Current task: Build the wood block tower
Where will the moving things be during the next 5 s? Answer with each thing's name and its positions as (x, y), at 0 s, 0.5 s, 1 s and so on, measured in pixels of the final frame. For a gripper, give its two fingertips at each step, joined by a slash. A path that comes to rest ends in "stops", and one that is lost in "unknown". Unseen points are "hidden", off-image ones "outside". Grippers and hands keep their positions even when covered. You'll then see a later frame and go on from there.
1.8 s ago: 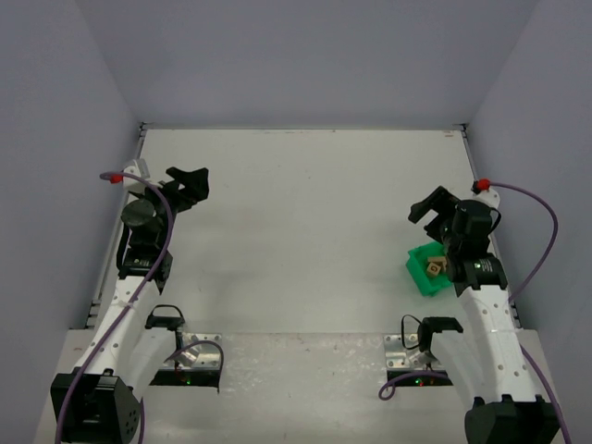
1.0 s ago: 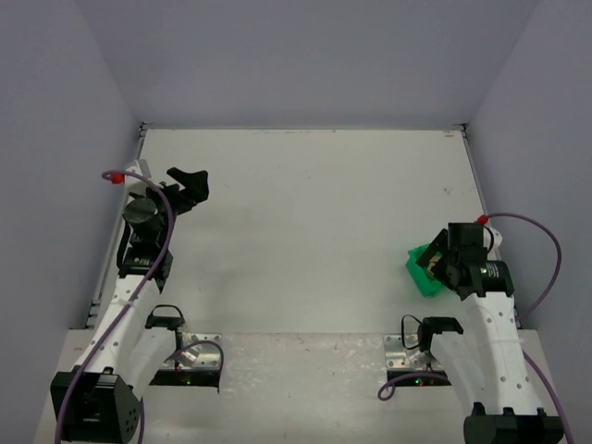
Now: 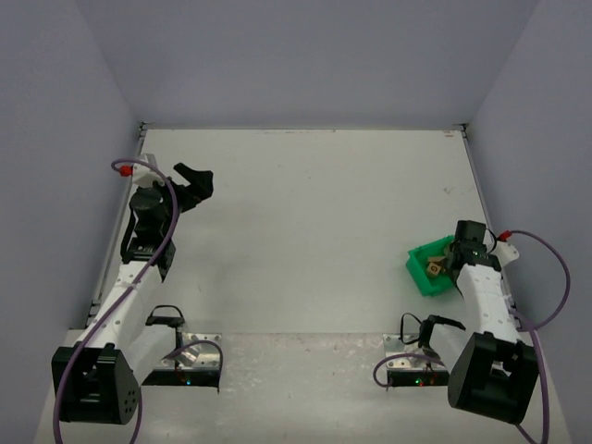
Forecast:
green plastic bin: (437, 265) (435, 261) (413, 247) (387, 212) (362, 190) (343, 191) (340, 188) (358, 185) (385, 179) (409, 196) (431, 215)
long wooden block: (441, 260) (440, 256) (414, 241) hidden hidden hidden hidden (284, 229) stops
wooden cube: (444, 266) (443, 263) (421, 243) hidden hidden hidden hidden (306, 244) stops
wooden cube: (433, 269) (432, 266) (412, 255) (388, 228) (364, 206) (334, 230) (310, 273) (310, 279) stops
wooden cube: (449, 250) (447, 246) (414, 226) hidden hidden hidden hidden (314, 199) stops
small pale wooden block: hidden hidden hidden hidden hidden hidden (297, 268) (290, 275) stops
robot's left gripper: (184, 184)/(210, 173) (182, 183)/(208, 171) (177, 186)/(203, 173) (175, 190)/(201, 176) (178, 194)/(204, 180) (176, 196)/(203, 182) (177, 199)/(203, 185) stops
robot's right gripper: (454, 271)/(464, 289) (458, 274)/(459, 275) (439, 251)/(441, 251) (401, 196)/(403, 196) (346, 177)/(346, 176) (329, 179)/(329, 178) (314, 181)/(313, 181) (343, 170)/(343, 169) (406, 165)/(408, 164) (441, 197)/(442, 197) (456, 215)/(458, 215)

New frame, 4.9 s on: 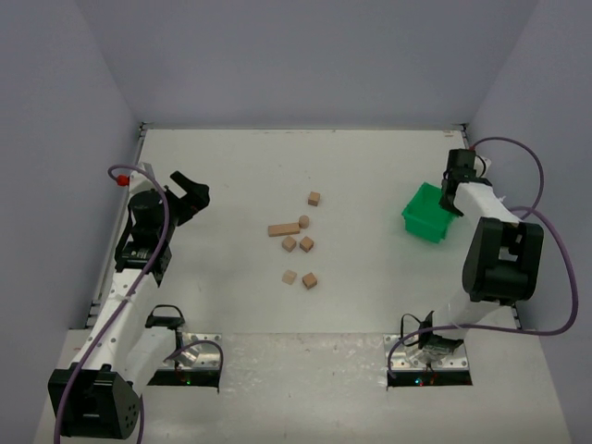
green plastic bin: (430, 212) (434, 217) (439, 218) stops
robot's left gripper: (180, 202)/(205, 187) (181, 203)/(207, 188) (242, 207)/(270, 204) (288, 170)/(301, 193) (287, 178)/(298, 206) (307, 216)/(318, 242) (308, 224)/(322, 244) (304, 233)/(316, 250) (304, 238)/(314, 252) (307, 243)/(312, 248) (330, 182)/(336, 186)
robot's right gripper: (455, 211)/(456, 211) (441, 196)/(469, 211) (376, 213)/(406, 215) (376, 228)/(404, 230) (380, 229)/(409, 234) (383, 231)/(412, 237) (384, 230)/(413, 238) stops

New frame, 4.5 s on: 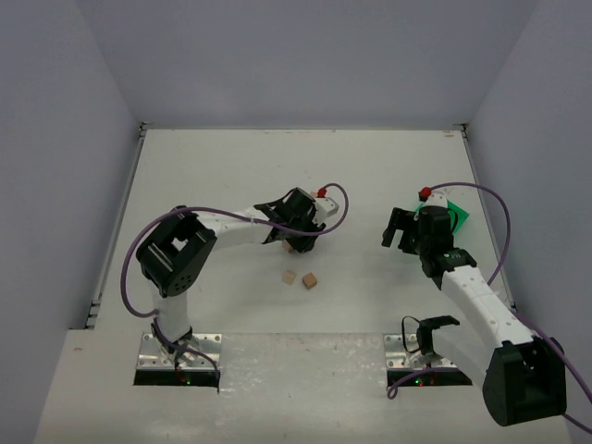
robot's left gripper: (308, 243)/(312, 247) (335, 170)/(341, 174) (275, 190)/(283, 190) (237, 222)/(244, 222) (231, 225)/(237, 225) (231, 220)/(238, 220) (220, 224)/(248, 224) (291, 229)/(316, 246) (310, 276)/(329, 296) (310, 279)/(322, 291) (310, 283)/(315, 289)
robot's right gripper: (385, 233)/(414, 240) (387, 230)/(417, 238) (381, 234)/(409, 242) (371, 234)/(397, 240) stops

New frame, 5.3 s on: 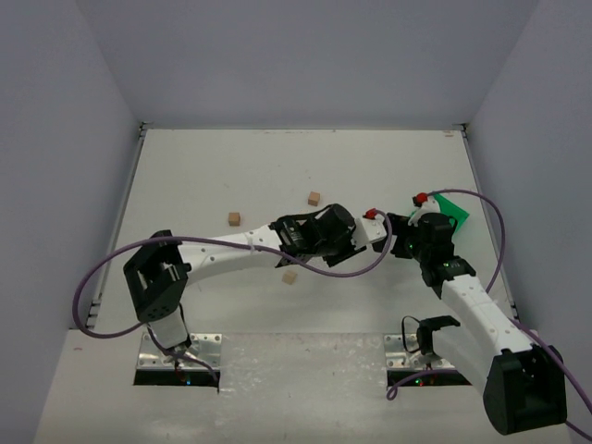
robot's left gripper: (344, 243)/(347, 251) (331, 207)/(330, 215) (266, 213)/(266, 220) (254, 223)/(254, 230) (248, 217)/(249, 224) (246, 216)/(247, 222) (245, 215)/(246, 222) (245, 214)/(246, 224) (246, 213)/(247, 224) (245, 212)/(246, 222) (252, 190)/(257, 217)
robot's right gripper: (370, 236)/(397, 242) (376, 240)/(404, 247) (381, 238)/(410, 246) (378, 237)/(407, 245) (378, 236)/(407, 243) (376, 236)/(405, 243) (376, 235)/(404, 242) (375, 235)/(403, 241) (374, 234)/(402, 240) (372, 235)/(399, 240) (371, 233)/(398, 237)

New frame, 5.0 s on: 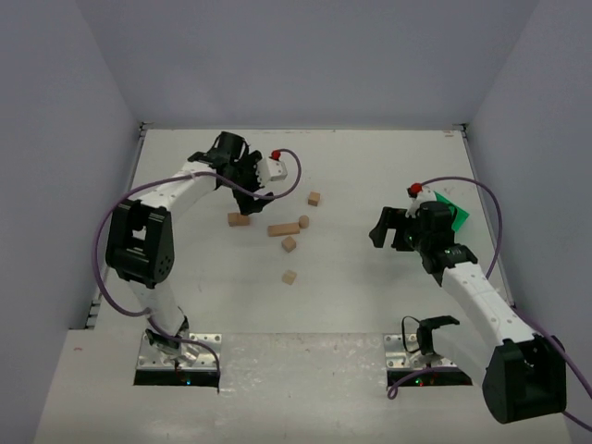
robot's left gripper: (255, 182)/(261, 210) (312, 173)/(310, 204) (317, 180)/(312, 205) (319, 185)/(315, 204) (321, 188)/(318, 204) (320, 194)/(317, 205) (321, 198)/(319, 205) (305, 198)/(304, 206) (272, 198)/(273, 205) (267, 206)/(268, 213) (263, 212)/(264, 219)

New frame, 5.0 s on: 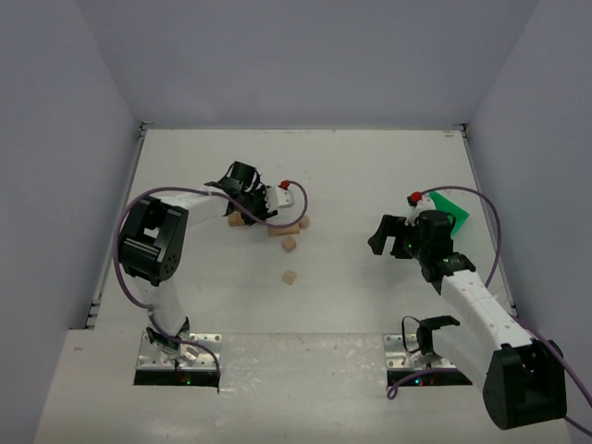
robot's left gripper: (263, 211)/(265, 218) (259, 212)/(260, 219) (257, 212)/(258, 221) (256, 211)/(257, 227) (262, 190)/(268, 216) (263, 186)/(270, 214) (260, 187)/(268, 215) (258, 189)/(266, 216) (260, 183)/(269, 210) (275, 190)/(280, 219) (281, 205)/(282, 234)

